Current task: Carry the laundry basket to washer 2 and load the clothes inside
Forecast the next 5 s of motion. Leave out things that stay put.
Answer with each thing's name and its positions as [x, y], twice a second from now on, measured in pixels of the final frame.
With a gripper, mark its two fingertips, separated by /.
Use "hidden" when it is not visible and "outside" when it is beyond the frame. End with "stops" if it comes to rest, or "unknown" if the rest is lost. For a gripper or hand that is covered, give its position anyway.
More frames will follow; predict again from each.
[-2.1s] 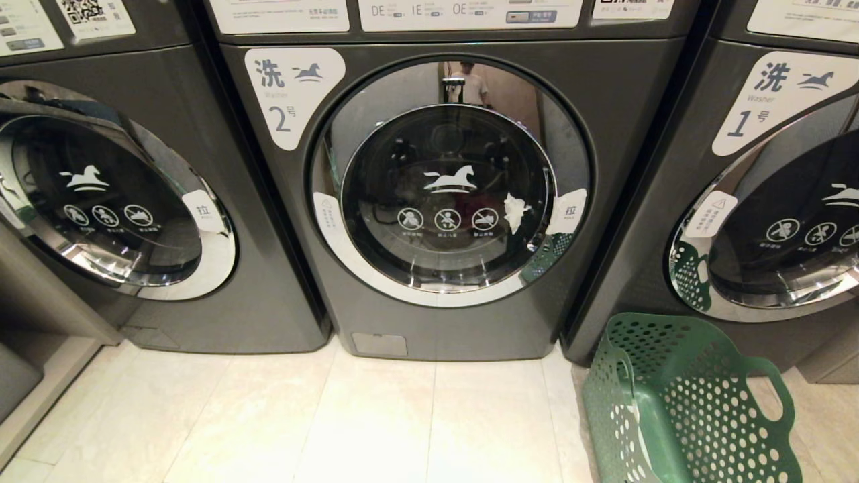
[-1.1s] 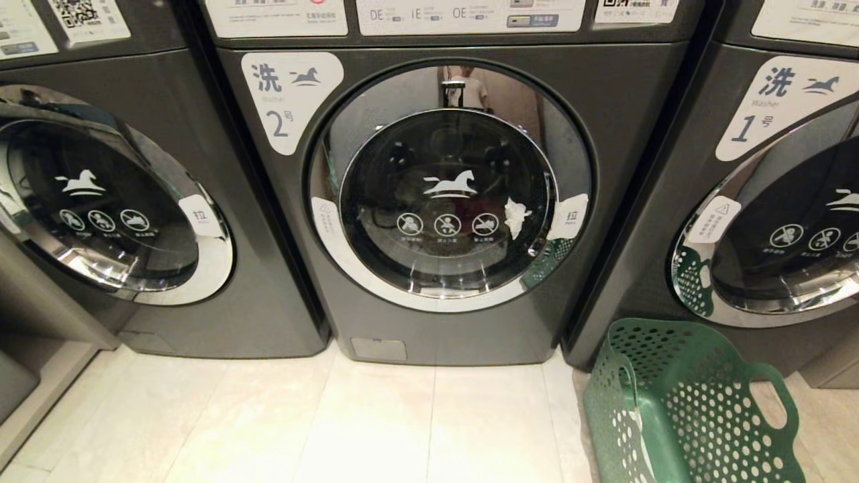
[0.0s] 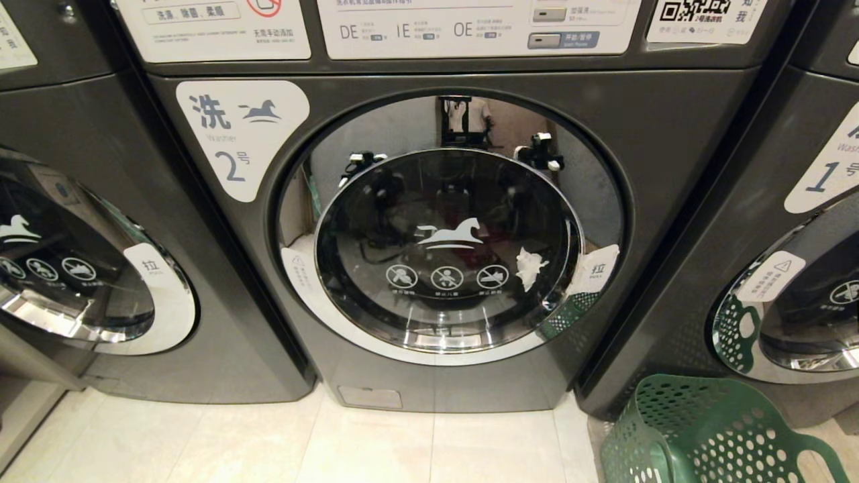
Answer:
robot's right gripper: outside outside outside outside outside outside outside outside [574, 13]/[577, 13] [564, 39]/[566, 39] [560, 39]/[563, 38]

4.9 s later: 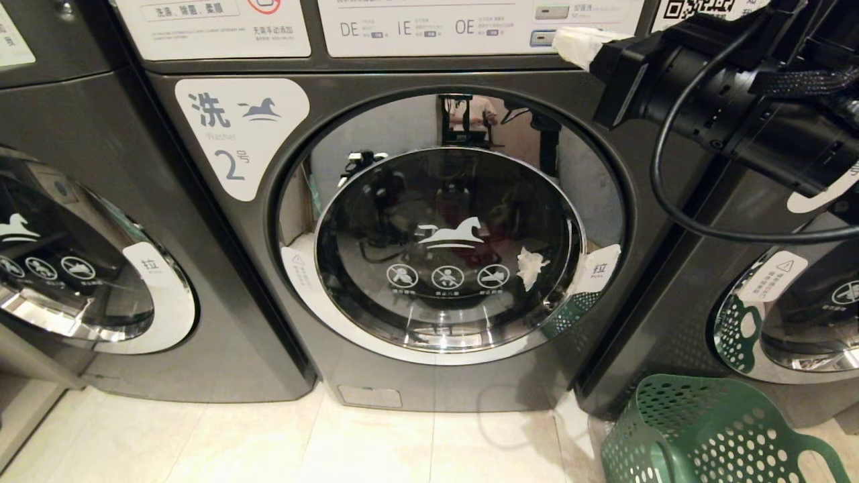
robot's right gripper: [560, 38]/[563, 37] [557, 46]/[559, 45] [556, 35]/[559, 34] [553, 44]/[556, 43] [570, 42]/[572, 41] [571, 47]/[573, 46] [564, 51]/[567, 50] [561, 50]/[563, 50] [549, 52]/[552, 52] [559, 49]/[561, 49] [572, 49]/[574, 49]

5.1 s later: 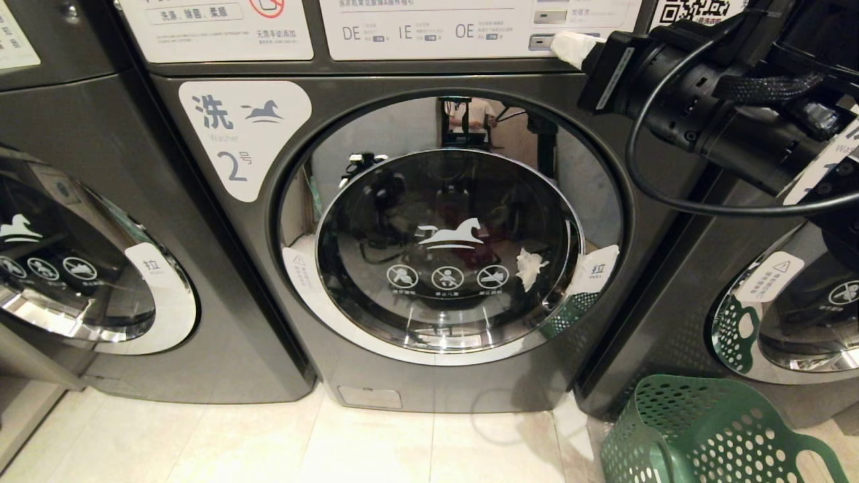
robot's right gripper: [573, 53]/[575, 53] [569, 70]/[572, 70] [584, 159]/[587, 159] [719, 363]/[722, 362] outside outside outside outside stops

